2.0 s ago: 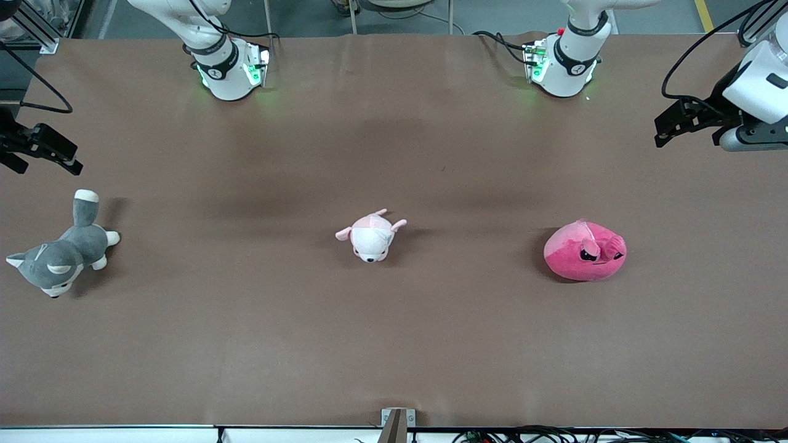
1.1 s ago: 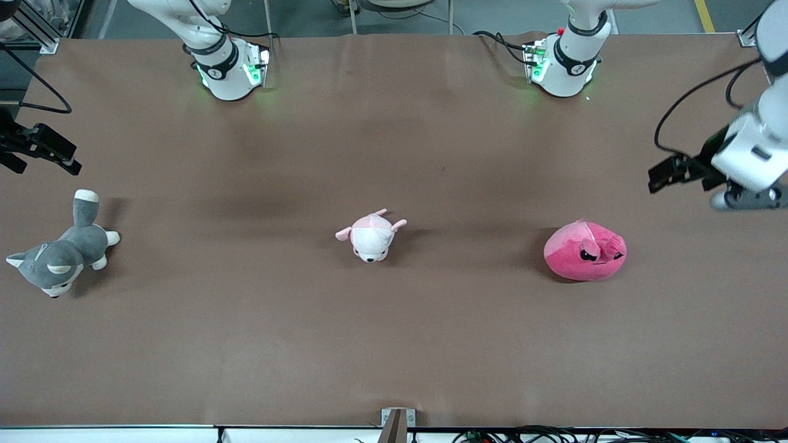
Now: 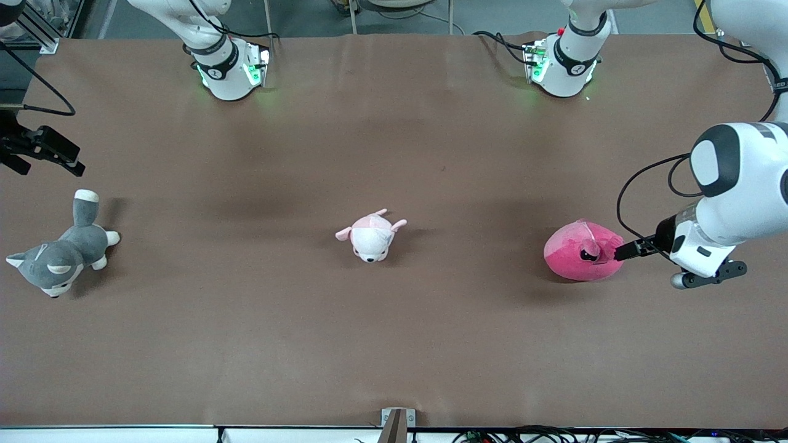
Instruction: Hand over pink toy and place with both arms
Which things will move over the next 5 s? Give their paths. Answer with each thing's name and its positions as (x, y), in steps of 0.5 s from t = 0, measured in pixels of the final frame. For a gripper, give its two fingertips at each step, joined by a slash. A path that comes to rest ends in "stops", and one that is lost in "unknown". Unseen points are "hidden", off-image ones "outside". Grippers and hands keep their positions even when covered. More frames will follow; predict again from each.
round bright pink plush toy: (585, 251) (585, 251) (585, 251) (581, 251) (554, 246) (495, 229) (433, 204) (409, 196) (395, 193) (382, 189) (374, 188)
robot's left gripper: (619, 257)/(654, 248) (611, 250)/(640, 242) (613, 246)/(624, 243) (610, 247)/(613, 247) (579, 232)/(583, 232) (496, 203)/(499, 203) (431, 177)/(434, 176) (392, 164)/(395, 163) (383, 162)/(387, 161) (380, 160)/(384, 159) (374, 159)/(377, 158)
robot's right gripper: (30, 170)/(80, 172) (32, 172)/(82, 173) (37, 169)/(86, 170) (87, 170)/(129, 167) (153, 173)/(181, 164) (208, 170)/(230, 158) (241, 167)/(260, 155) (274, 171)/(294, 160) (296, 163)/(317, 153) (326, 171)/(347, 162) (336, 175)/(356, 167)

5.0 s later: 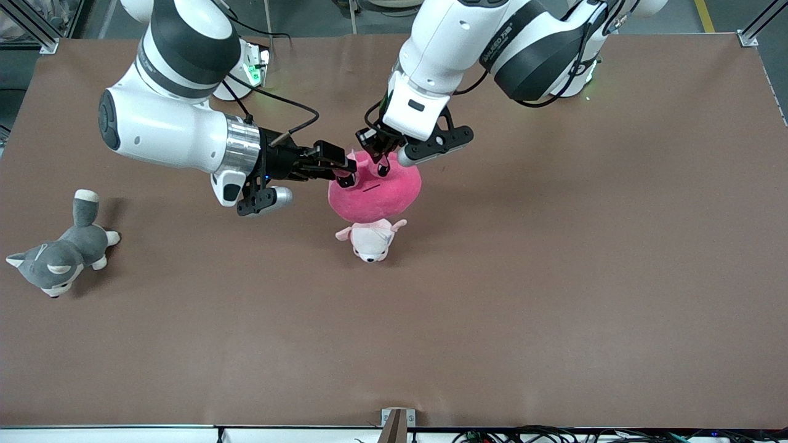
round bright pink plush toy: (374, 188) (376, 187) (354, 199) (325, 196) (278, 210) (199, 233) (196, 242) (215, 243) (222, 244) (223, 245) (214, 246)
robot's left gripper: (374, 159)/(377, 158) (372, 159)/(375, 158) (366, 161)/(381, 156) (368, 171)/(408, 156) (434, 197)/(476, 182) (504, 210)/(547, 194) (571, 207)/(620, 197) (595, 186)/(645, 175) (641, 181)/(694, 176) (647, 161)/(701, 160) (640, 150)/(693, 150)
robot's right gripper: (336, 174)/(356, 166) (339, 178)/(355, 172) (334, 184)/(337, 183) (313, 179)/(316, 178) (248, 198)/(251, 197) (186, 218)/(189, 218) (172, 236)/(175, 236) (186, 240)/(188, 240) (195, 241)/(197, 241) (193, 242)/(200, 243) (142, 253)/(171, 256)

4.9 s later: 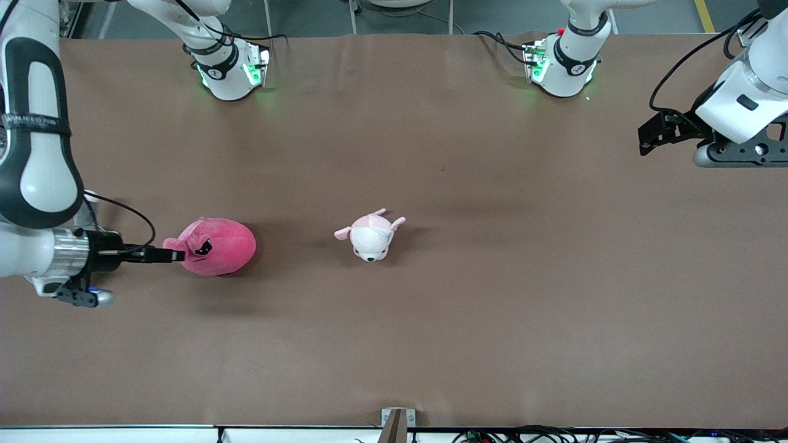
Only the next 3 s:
robot's right gripper: (160, 253)/(183, 255) (94, 246)/(132, 246) (30, 239)/(78, 240) (6, 214)/(60, 216) (12, 199)/(66, 201) (24, 168)/(75, 169) (30, 165)/(80, 167)

